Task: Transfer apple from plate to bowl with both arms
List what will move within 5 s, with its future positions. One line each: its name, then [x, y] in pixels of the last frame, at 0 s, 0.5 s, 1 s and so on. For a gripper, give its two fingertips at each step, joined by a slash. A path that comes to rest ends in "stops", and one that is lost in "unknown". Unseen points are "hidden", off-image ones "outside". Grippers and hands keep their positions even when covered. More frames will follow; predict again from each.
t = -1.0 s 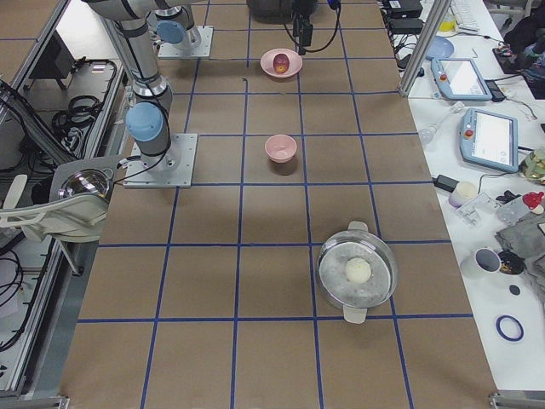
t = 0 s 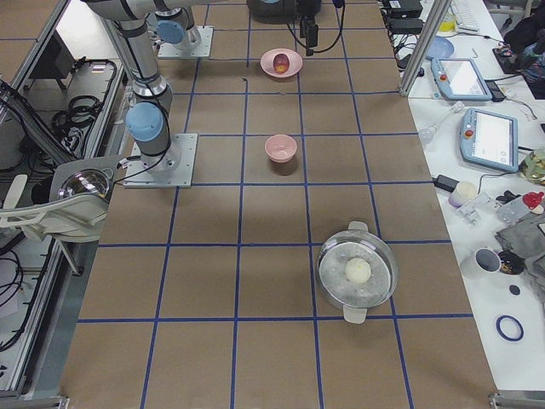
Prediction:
red apple: [281, 63] [281, 63] [281, 63] [281, 63] [281, 63] [286, 60] [293, 54] [299, 50] hidden hidden [300, 67]
left gripper: [301, 36]/[301, 29] [301, 36]/[301, 29] [297, 42]/[297, 35] [290, 53]/[290, 45] [284, 64]/[284, 56] [286, 64]/[286, 56] [293, 58]/[293, 50] [299, 55]/[299, 47] [298, 61]/[298, 52] [298, 66]/[298, 57] [299, 70]/[299, 62]
right gripper: [309, 56]/[309, 50] [309, 56]/[309, 50] [309, 56]/[309, 50] [308, 56]/[308, 50] [308, 56]/[308, 50] [307, 57]/[307, 51] [307, 59]/[307, 53] [304, 71]/[304, 65] [296, 113]/[296, 106] [288, 149]/[288, 141] [281, 159]/[281, 152]

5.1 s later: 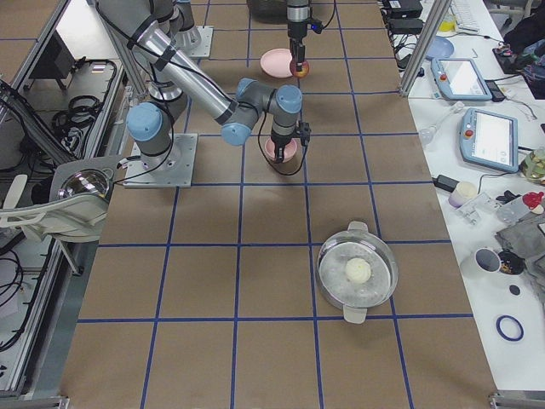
red apple: [300, 67] [300, 67] [300, 67] [301, 67] hidden hidden [282, 93] [281, 98] stops
small pink bowl: [280, 148] [280, 135] [281, 115] [281, 103] stops
left gripper: [299, 72]/[299, 63] [299, 72]/[299, 63] [299, 72]/[299, 63] [299, 72]/[299, 63] [299, 72]/[299, 63] [295, 77]/[295, 69] [284, 95]/[284, 86] [282, 99]/[282, 90] [285, 89]/[285, 80] [291, 59]/[291, 51] [294, 43]/[294, 35]
right gripper: [279, 161]/[279, 154] [281, 147]/[281, 143] [282, 129]/[282, 125] [286, 115]/[286, 110] [293, 109]/[293, 103] [300, 94]/[300, 87] [306, 61]/[306, 55] [306, 54]/[306, 48] stops

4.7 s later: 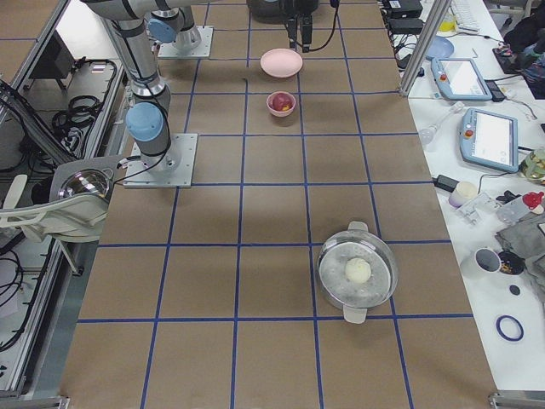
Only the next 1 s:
left gripper: [293, 49]/[293, 41] [294, 39]/[294, 32] [296, 30]/[296, 23]

